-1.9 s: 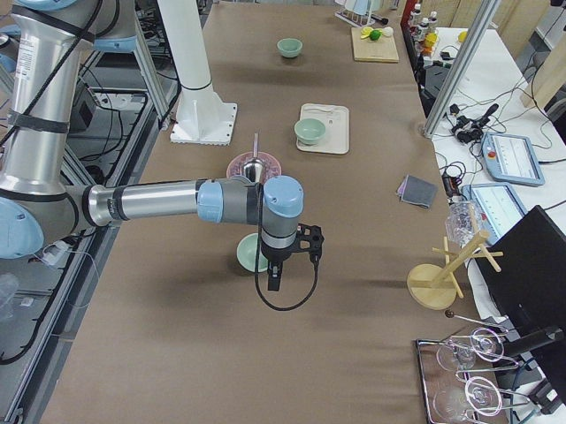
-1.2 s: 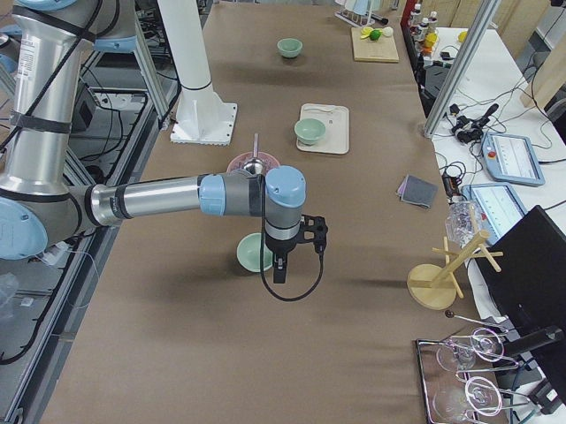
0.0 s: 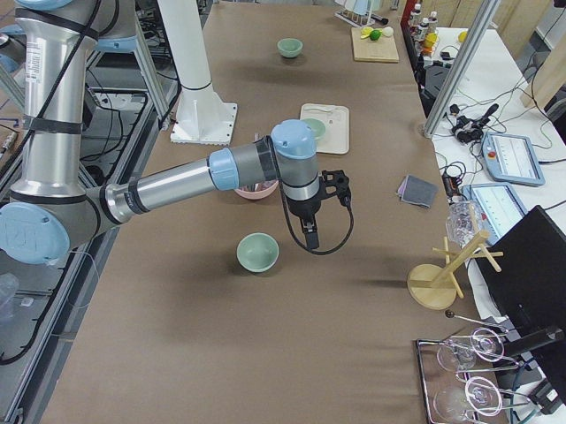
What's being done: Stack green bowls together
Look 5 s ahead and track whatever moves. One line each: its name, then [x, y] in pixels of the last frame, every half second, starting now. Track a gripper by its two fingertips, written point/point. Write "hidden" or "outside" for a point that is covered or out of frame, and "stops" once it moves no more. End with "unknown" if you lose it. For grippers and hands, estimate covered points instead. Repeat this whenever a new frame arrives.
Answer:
robot's left gripper: outside outside outside/[310, 4] [307, 16]/[303, 22] [303, 28]/[299, 34] [300, 35]/[295, 39] [297, 38]/[294, 41] [297, 39]/[293, 42] stops
robot's right gripper: [307, 219]/[313, 247] [304, 228]/[309, 256] [300, 232]/[305, 260] [298, 234]/[302, 262] [297, 235]/[301, 263] [297, 235]/[300, 263] stops

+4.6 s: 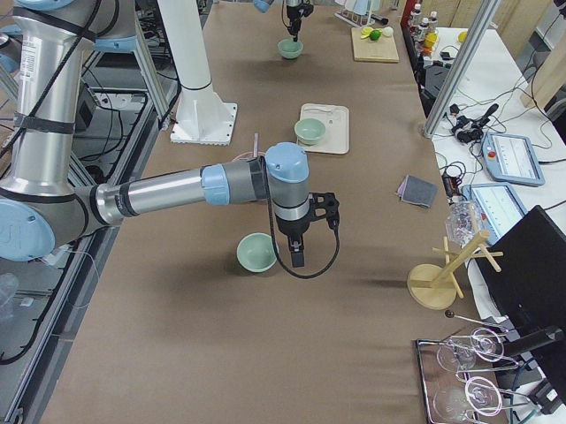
green bowl: [290, 49] [294, 49] [298, 50] [300, 64] [301, 87] [302, 110] [305, 118] [307, 121] [308, 122] stops
robot's left gripper: [296, 41]/[295, 42] [295, 41]/[295, 42] [303, 42]/[303, 42] [310, 56]/[310, 56] [306, 79]/[306, 80] [306, 101]/[305, 101] [308, 108]/[308, 109] [310, 110]/[309, 110] [310, 112]/[310, 112] stops

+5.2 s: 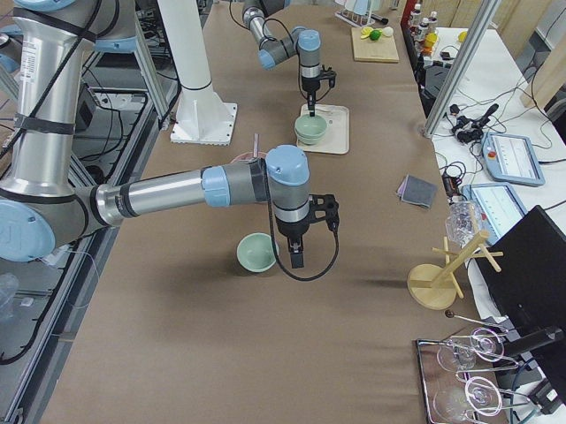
robot's left gripper: [313, 115]/[313, 116] [313, 119]/[313, 120] [313, 119]/[313, 120] [313, 114]/[312, 120] [309, 94]/[306, 103] [316, 60]/[309, 70] [324, 29]/[315, 37] [324, 13]/[315, 20] stops
robot's right gripper: [295, 236]/[298, 265] [295, 236]/[298, 265] [295, 236]/[298, 265] [295, 236]/[298, 265] [294, 235]/[297, 263] [287, 230]/[291, 259] [279, 234]/[280, 263] [277, 253]/[278, 280] [276, 260]/[275, 286] [273, 256]/[272, 278] [261, 260]/[261, 280]

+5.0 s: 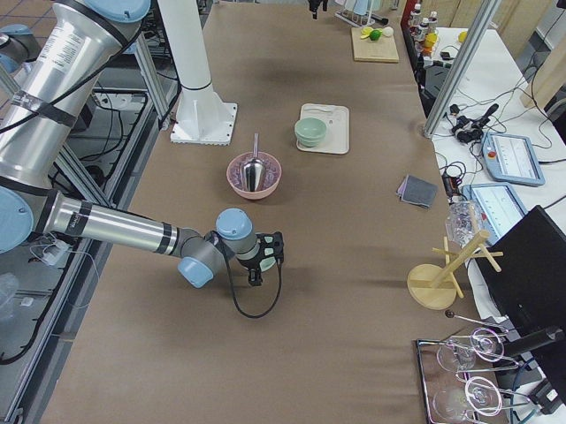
green bowl: [257, 253] [260, 250] [262, 247] [275, 235] [310, 202] [339, 170] [331, 140] [324, 119] [319, 120] [314, 121] [311, 122]
robot's left gripper: [324, 12]/[315, 19] [324, 12]/[315, 19] [324, 12]/[315, 19] [324, 12]/[315, 19] [320, 11]/[311, 19] [317, 6]/[309, 14] outside outside stops
robot's right gripper: [261, 260]/[262, 280] [256, 266]/[257, 281] [259, 270]/[259, 272] [283, 251]/[283, 253] [326, 223]/[326, 224] [340, 168]/[340, 169] [332, 134]/[332, 136] [317, 128]/[317, 129] [313, 127]/[313, 128] [312, 131]/[312, 132] [308, 132]/[308, 133]

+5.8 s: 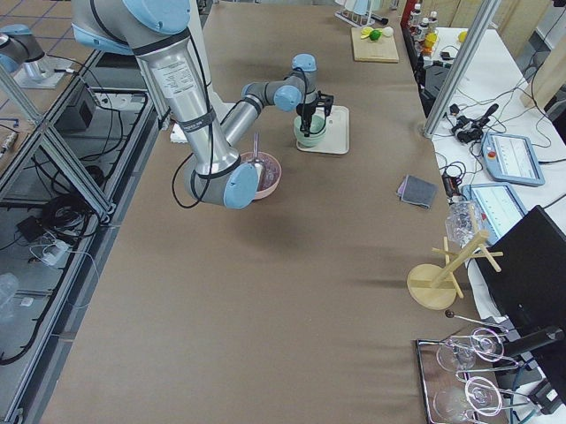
robot's right gripper: [307, 136]/[307, 137] [307, 137]/[307, 138] [307, 137]/[307, 138] [307, 137]/[307, 138] [307, 138]/[307, 139] [315, 127]/[312, 140] [331, 124]/[329, 140] [343, 144]/[344, 162] [340, 196]/[346, 218] [307, 258]/[309, 285] [289, 279]/[287, 308]

